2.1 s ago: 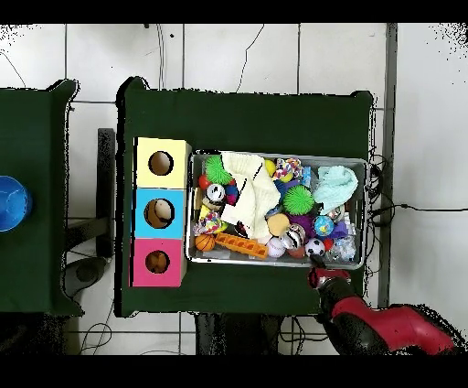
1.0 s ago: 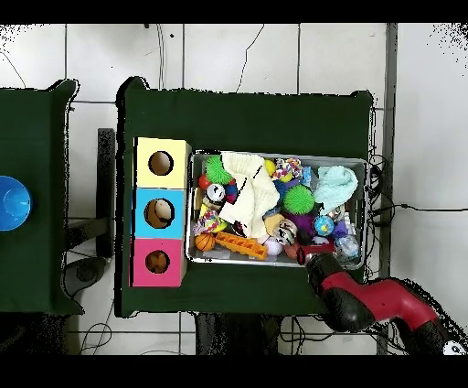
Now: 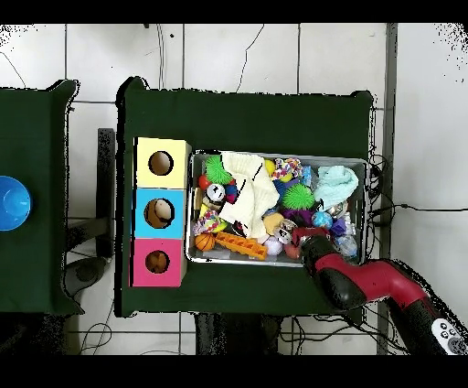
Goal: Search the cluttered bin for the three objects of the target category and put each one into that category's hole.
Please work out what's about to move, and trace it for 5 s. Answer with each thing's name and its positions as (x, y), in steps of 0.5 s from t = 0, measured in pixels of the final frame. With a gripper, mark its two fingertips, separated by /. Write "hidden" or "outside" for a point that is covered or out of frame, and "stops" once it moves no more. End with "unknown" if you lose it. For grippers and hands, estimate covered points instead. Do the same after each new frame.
globe ball: (322, 221) (322, 222) (323, 222) (322, 222) (322, 222) (322, 220) (319, 214) (310, 207) (306, 212) stops
plastic-wrapped striped ball: (285, 231) (287, 231) (287, 234) (285, 234) (285, 234) (285, 234) (282, 233) (282, 233) (279, 232) (277, 232) (267, 233)
gripper: (298, 215)/(298, 215) (298, 212)/(298, 212) (307, 208)/(307, 208) (334, 215)/(334, 215) (346, 236)/(346, 236) (335, 232)/(335, 232) (322, 220)/(322, 220) (312, 209)/(312, 209) (301, 213)/(301, 213) (298, 217)/(298, 217) (291, 226)/(291, 226)

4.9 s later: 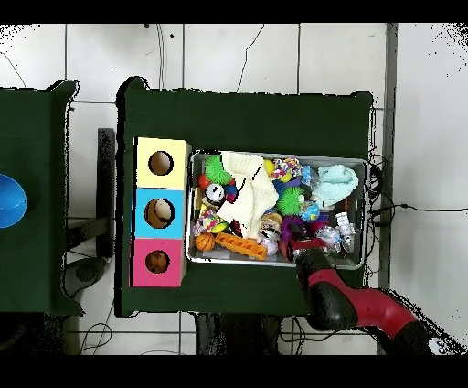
plastic-wrapped striped ball: (269, 232) (259, 235) (269, 240) (272, 234) (273, 233) (273, 233) (273, 233) (273, 233) (273, 233) (276, 230) (278, 229)
gripper: (294, 225)/(294, 225) (265, 238)/(265, 238) (250, 255)/(250, 255) (238, 259)/(238, 259) (224, 260)/(224, 260) (224, 255)/(224, 255) (227, 248)/(227, 248) (230, 242)/(230, 242) (230, 237)/(230, 237) (228, 231)/(228, 231) (227, 230)/(227, 230)

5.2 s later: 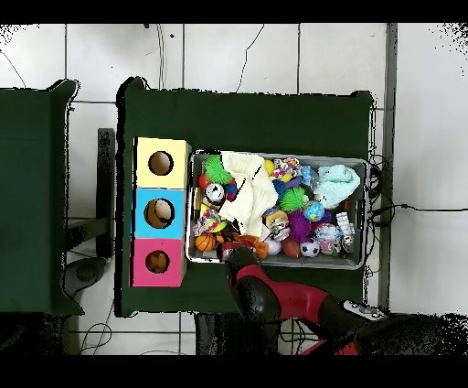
cream cloth: (249, 193) (250, 193) (251, 193) (252, 193) (252, 192) (252, 189) (253, 186) (254, 184) (254, 183) (253, 184) (252, 189)
orange toy brick: (243, 245) (251, 244) stops
plastic-wrapped striped ball: (278, 229) (283, 227) (285, 226) (287, 225) (287, 225) (287, 228) (288, 230) stops
gripper: (228, 230)/(228, 230) (235, 231)/(235, 231) (248, 231)/(248, 231) (255, 230)/(255, 230) (258, 228)/(258, 228) (268, 220)/(268, 220) (284, 203)/(284, 203) (287, 193)/(287, 193) (286, 188)/(286, 188) (295, 177)/(295, 177) (308, 166)/(308, 166)

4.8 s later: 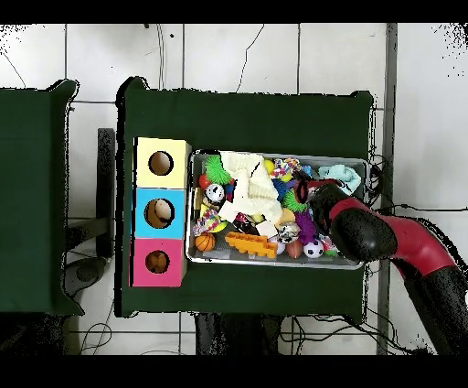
cream cloth: (252, 186) (251, 194) (251, 194) (251, 194) (251, 194) (251, 194) (257, 193) (272, 190) stops
gripper: (304, 170)/(304, 170) (312, 158)/(312, 158) (279, 150)/(279, 150) (239, 146)/(239, 146) (236, 168)/(236, 168) (237, 182)/(237, 182) (249, 183)/(249, 183) (294, 185)/(294, 185) (306, 189)/(306, 189) (289, 184)/(289, 184) (270, 197)/(270, 197)

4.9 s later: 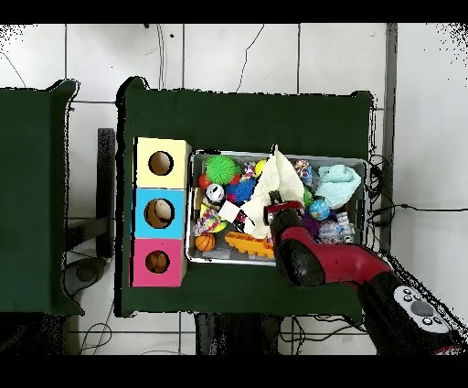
cream cloth: (272, 190) (262, 192) (254, 193) (253, 193) (254, 195) (256, 199) (262, 205) stops
orange toy brick: (251, 245) (247, 245) (244, 247) (244, 249) (246, 250) (254, 253) (259, 256) (254, 253) stops
plastic-wrapped striped ball: hidden hidden (289, 235) (289, 235) (290, 234) (288, 234) (295, 234) (299, 235) (301, 236) (307, 237) (304, 245)
gripper: (276, 192)/(276, 192) (250, 205)/(250, 205) (240, 203)/(240, 203) (241, 204)/(241, 204) (243, 207)/(243, 207) (248, 211)/(248, 211) (265, 218)/(265, 218) (272, 219)/(272, 219) (274, 219)/(274, 219) (284, 220)/(284, 220) (303, 215)/(303, 215)

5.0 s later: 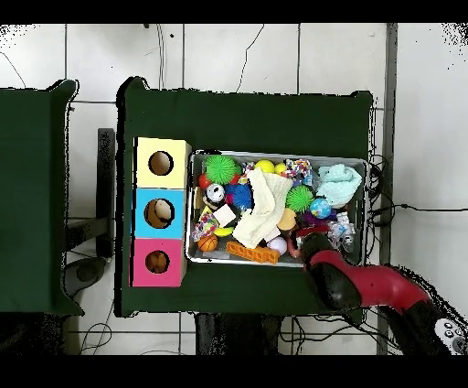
gripper: (304, 214)/(304, 214) (304, 199)/(304, 199) (298, 184)/(298, 184) (298, 172)/(298, 172) (302, 158)/(302, 158) (309, 151)/(309, 151) (321, 149)/(321, 149) (326, 154)/(326, 154) (334, 163)/(334, 163) (343, 170)/(343, 170) (333, 172)/(333, 172)

